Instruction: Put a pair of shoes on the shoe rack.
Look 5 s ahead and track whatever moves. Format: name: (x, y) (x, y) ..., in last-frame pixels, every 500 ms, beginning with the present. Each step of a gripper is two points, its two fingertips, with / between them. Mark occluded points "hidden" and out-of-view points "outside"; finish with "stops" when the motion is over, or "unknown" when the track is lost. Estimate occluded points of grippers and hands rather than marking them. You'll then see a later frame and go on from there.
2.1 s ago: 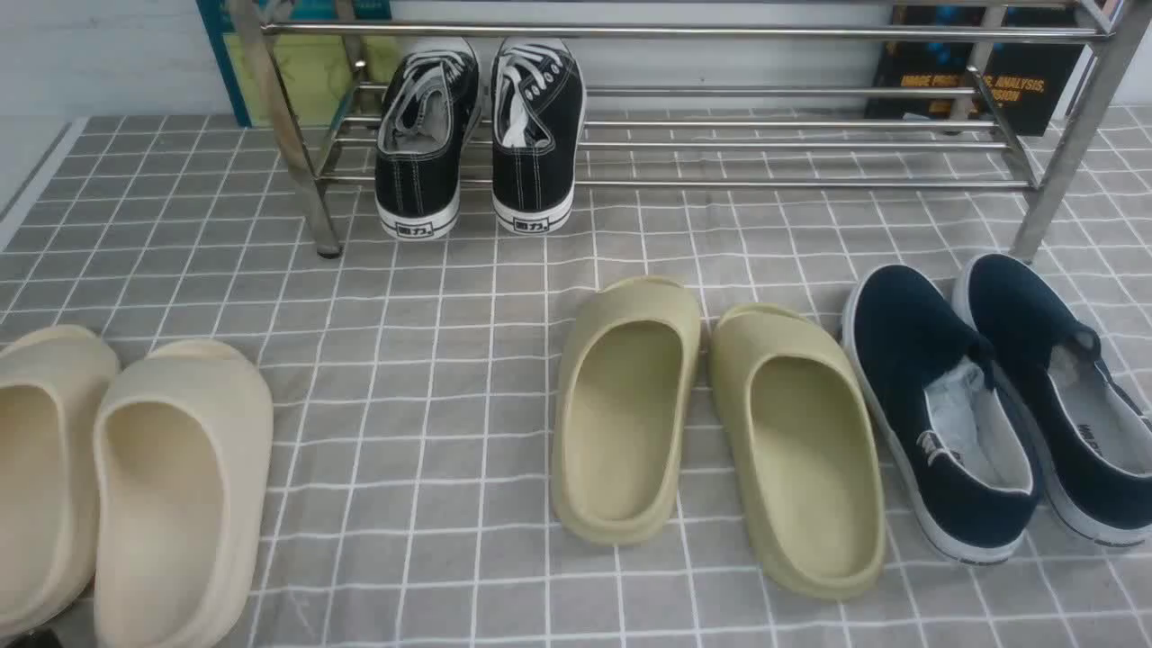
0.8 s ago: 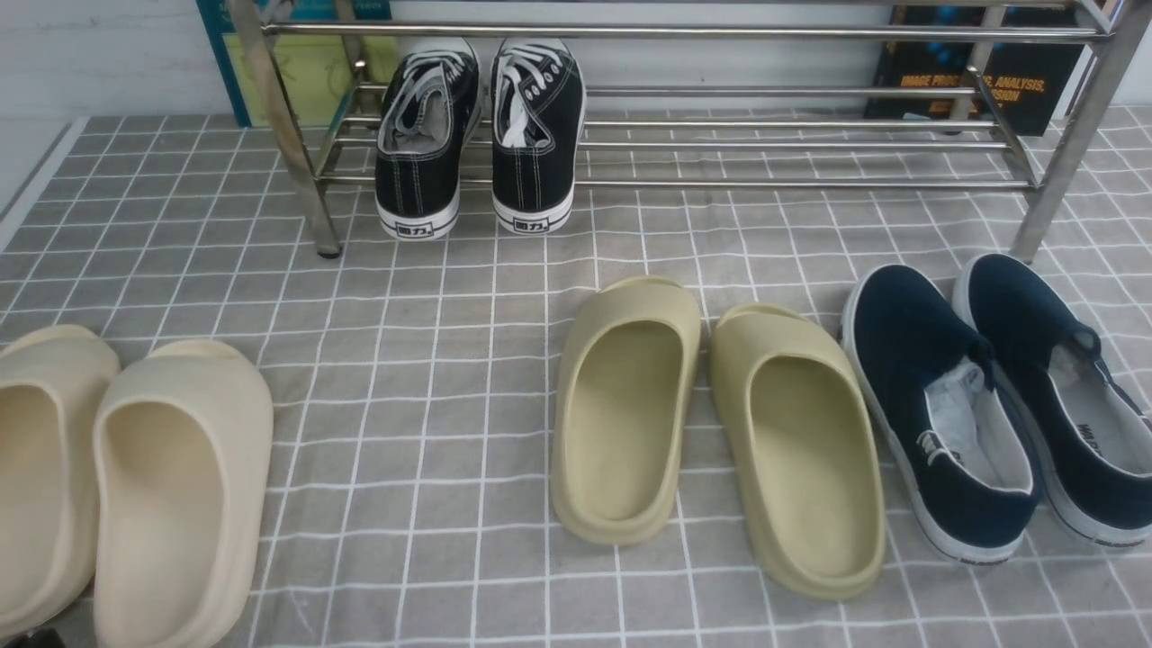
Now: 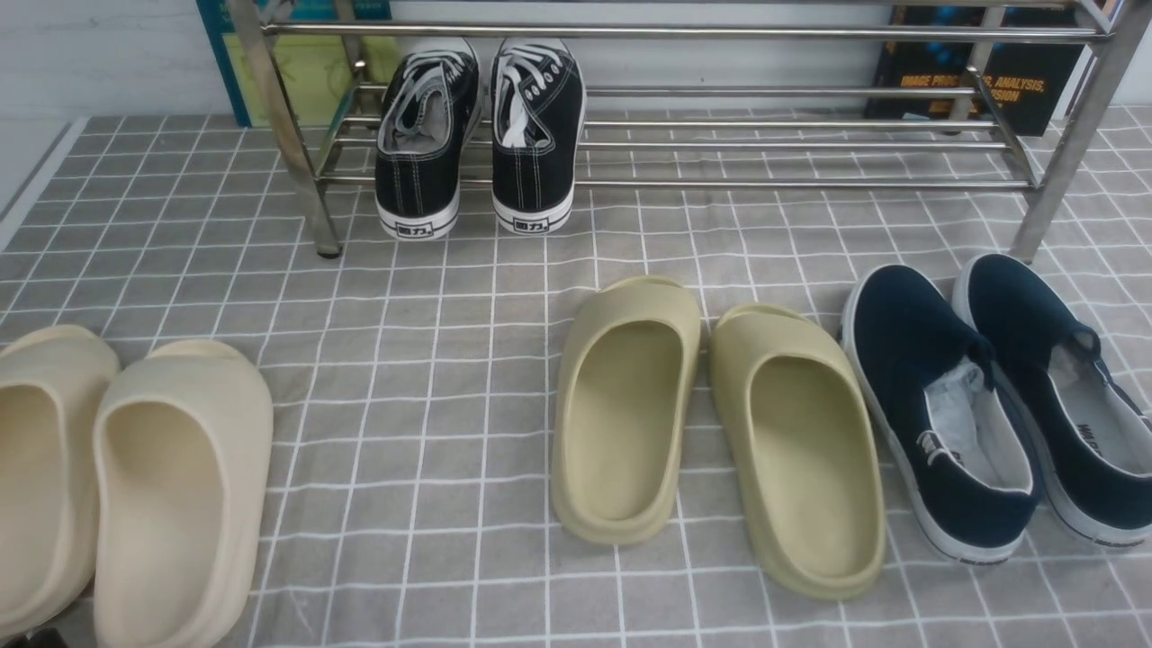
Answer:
navy slip-on shoe: (940, 410) (940, 410) (940, 410) (940, 410) (940, 410) (940, 410) (940, 410) (945, 362) (931, 280) (862, 199) (816, 171)
black robot gripper: outside outside outside outside outside (1007, 488)/(976, 441) (940, 511)/(937, 462) (957, 445)/(953, 406) (952, 347)/(948, 311) (881, 264)/(874, 227) (825, 230)/(821, 198)

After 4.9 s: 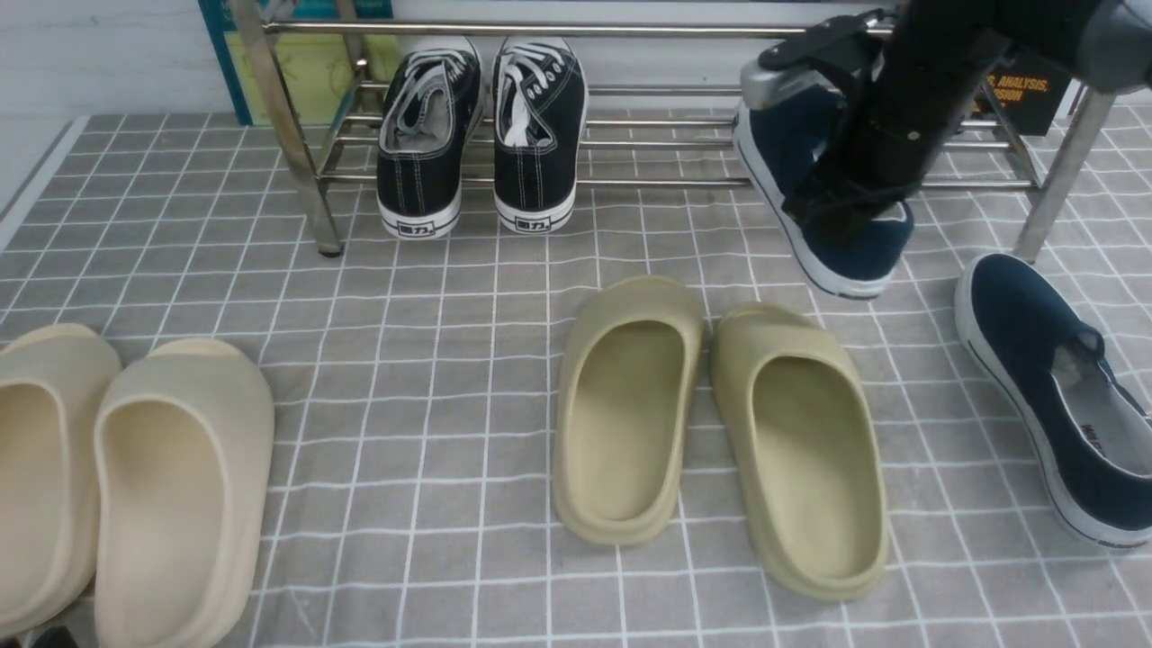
navy slip-on shoe: (821, 185) (803, 134) (791, 133) (785, 139) stops
navy slip-on shoe: (1064, 398) (1064, 398) (1064, 398) (1064, 398) (1064, 398) (1064, 398) (1042, 356) (996, 264) (961, 190) (911, 143) (894, 136)
black robot gripper: (832, 241)/(826, 209) (809, 201)/(805, 169) (816, 165)/(804, 132) (861, 154)/(839, 115) (994, 340)/(976, 284) (1072, 473)/(1060, 422) (1048, 442)/(1050, 398) (1013, 336)/(1012, 297) (973, 258)/(969, 221) (916, 212)/(914, 176) (915, 182)/(906, 143)

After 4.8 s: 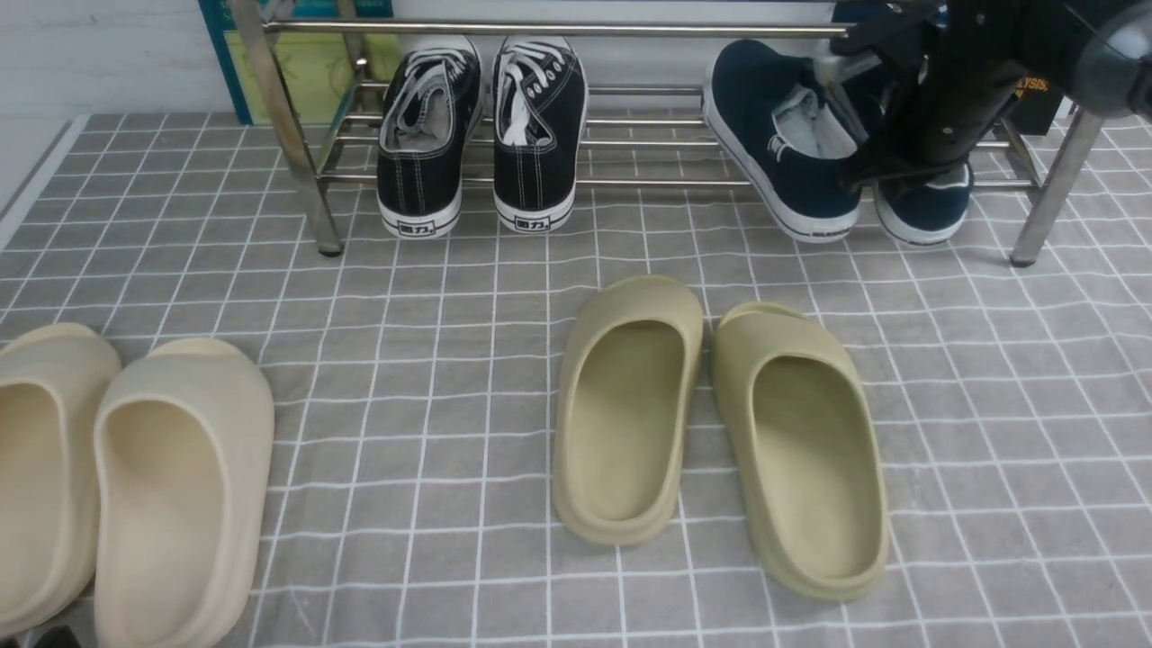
black robot gripper: (895, 203)/(893, 167) (945, 150)/(925, 106) (985, 108)/(950, 58) outside outside outside outside outside outside outside outside

